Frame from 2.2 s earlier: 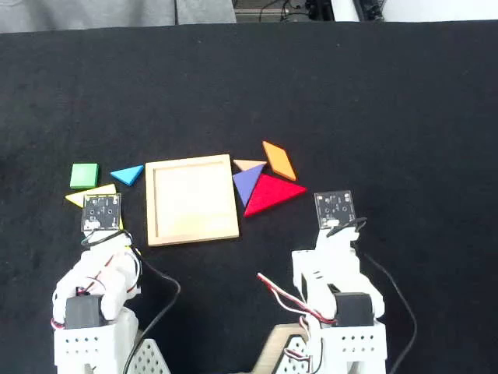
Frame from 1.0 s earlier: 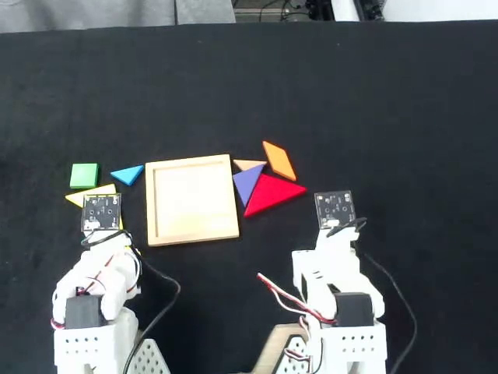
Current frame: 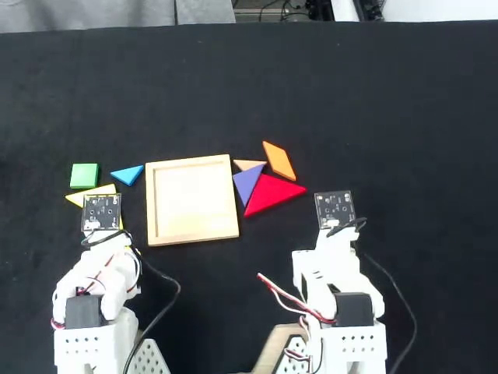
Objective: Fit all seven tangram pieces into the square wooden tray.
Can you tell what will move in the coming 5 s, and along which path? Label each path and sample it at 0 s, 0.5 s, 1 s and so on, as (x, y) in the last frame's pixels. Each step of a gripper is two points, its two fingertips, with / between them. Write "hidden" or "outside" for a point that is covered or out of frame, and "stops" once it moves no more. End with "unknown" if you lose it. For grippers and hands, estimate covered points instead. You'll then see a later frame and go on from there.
left gripper: (109, 243)/(117, 245) (109, 243)/(117, 245) (109, 243)/(117, 245) (108, 239)/(116, 240) (101, 218)/(115, 218) (95, 197)/(114, 196) (100, 187)/(124, 184) (111, 190)/(134, 190) (110, 195)/(126, 198) stops
right gripper: (324, 235)/(331, 235) (324, 235)/(331, 235) (324, 235)/(331, 235) (324, 235)/(331, 235) (323, 235)/(330, 235) (323, 235)/(330, 235) (317, 213)/(324, 213) (313, 174)/(319, 174) (316, 166)/(322, 166) (299, 142)/(308, 137) (276, 161)/(282, 149)

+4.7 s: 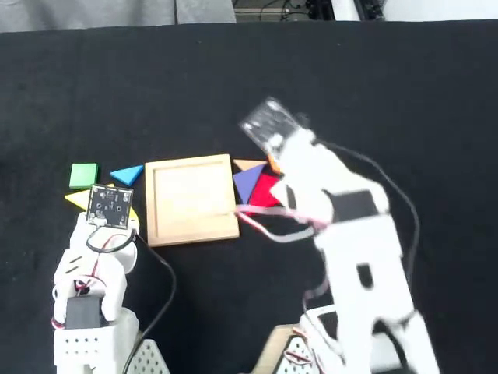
large red triangle: (271, 194) (271, 194) (271, 194) (271, 195) (271, 195) (271, 195) (271, 195) (271, 195) (271, 202) (271, 210) (271, 215)
purple triangle: (247, 182) (247, 182) (247, 182) (247, 182) (247, 182) (246, 183) (245, 186) (244, 190) (245, 194) (245, 198) (246, 200)
right gripper: (289, 127)/(300, 118) (267, 183)/(270, 169) (263, 204)/(266, 174) (275, 188)/(282, 160) (274, 189)/(280, 160) (268, 195)/(273, 164) (265, 204)/(270, 170) (263, 207)/(268, 173) (267, 206)/(271, 176) (270, 209)/(273, 182) (270, 215)/(274, 190)

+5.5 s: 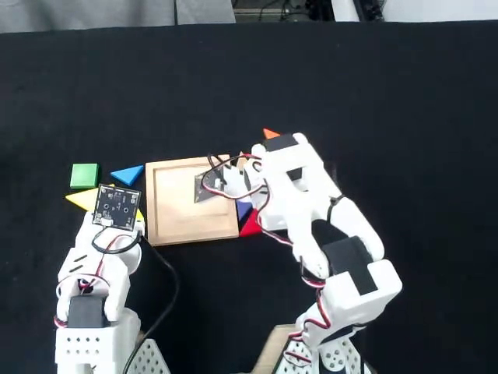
large red triangle: (271, 221) (272, 224) (273, 227) (273, 229) (273, 229) (274, 230) (275, 229) (278, 222) (283, 203) (285, 195) (285, 196)
purple triangle: (247, 203) (248, 210) (248, 217) (248, 223) (248, 223) (248, 223) (248, 221) (248, 209) (245, 190) (244, 181) (244, 181)
right gripper: (269, 221)/(274, 197) (270, 227)/(273, 201) (271, 233)/(272, 205) (271, 235)/(272, 208) (271, 235)/(272, 209) (273, 236)/(274, 209) (274, 236)/(277, 209) (275, 230)/(283, 204) (277, 211)/(293, 190) (278, 202)/(297, 184) (278, 203)/(296, 184)

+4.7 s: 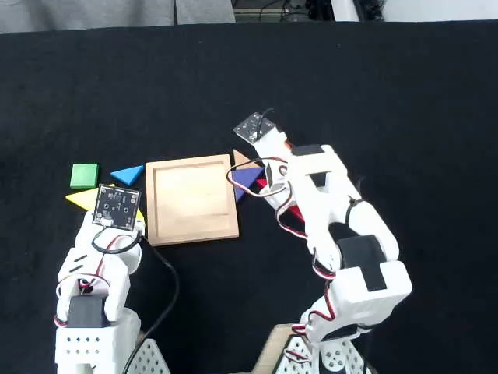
large red triangle: (285, 195) (285, 196) (285, 198) (286, 199) (284, 192) (270, 178) (227, 189) (187, 189) (172, 187) (170, 200) (170, 202)
left gripper: (115, 196)/(132, 199) (115, 196)/(132, 199) (115, 196)/(132, 199) (115, 196)/(132, 199) (115, 196)/(132, 199) (113, 196)/(129, 199) (98, 200)/(114, 202) (77, 209)/(92, 208) (72, 210)/(88, 209) stops
right gripper: (278, 202)/(297, 184) (278, 204)/(296, 184) (279, 206)/(294, 183) (279, 207)/(293, 184) (276, 201)/(291, 178) (259, 187)/(277, 166) (214, 194)/(237, 177) (173, 189)/(199, 179) (158, 188)/(185, 178) (169, 182)/(197, 171) (196, 175)/(221, 159)

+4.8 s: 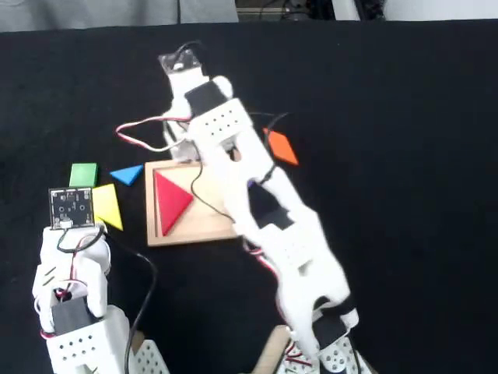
left gripper: (72, 210)/(88, 209) (72, 210)/(88, 209) (72, 210)/(88, 209) (72, 210)/(88, 209) (76, 210)/(91, 209) (85, 209)/(100, 208) (93, 207)/(109, 208) (94, 212)/(104, 215) (90, 200)/(100, 206) (68, 171)/(95, 173) (80, 217)/(96, 166)
right gripper: (191, 158)/(219, 145) (204, 199)/(224, 181) (199, 194)/(220, 176) (194, 189)/(216, 171) (201, 175)/(223, 159) (226, 150)/(249, 136) (251, 125)/(274, 114) (273, 166)/(293, 157) (289, 198)/(307, 191) (289, 202)/(307, 195) (289, 203)/(307, 196)

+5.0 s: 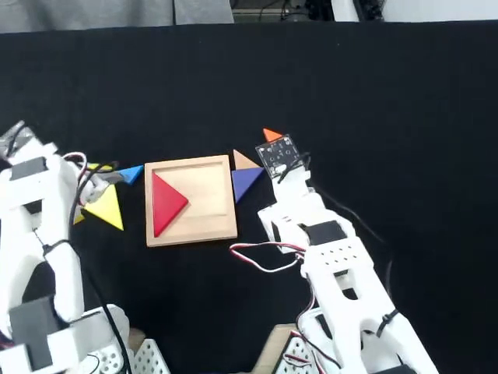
large yellow triangle: (100, 203) (100, 203) (100, 203) (100, 203) (100, 203) (99, 203) (101, 197) (113, 191) (150, 199) (178, 207) (181, 214)
left gripper: (81, 220)/(97, 166) (86, 227)/(101, 174) (89, 227)/(99, 173) (90, 225)/(93, 180) (90, 224)/(94, 186) (90, 222)/(92, 187) (88, 208)/(102, 180) (97, 191)/(126, 175) (136, 198)/(164, 183) (165, 207)/(191, 190) (169, 218)/(190, 196)
right gripper: (289, 203)/(307, 196) (289, 203)/(307, 196) (289, 203)/(307, 196) (289, 203)/(307, 196) (289, 203)/(307, 196) (289, 203)/(307, 196) (289, 203)/(307, 196) (293, 203)/(310, 196) (306, 199)/(323, 194) (314, 197)/(332, 193) (312, 196)/(330, 192)

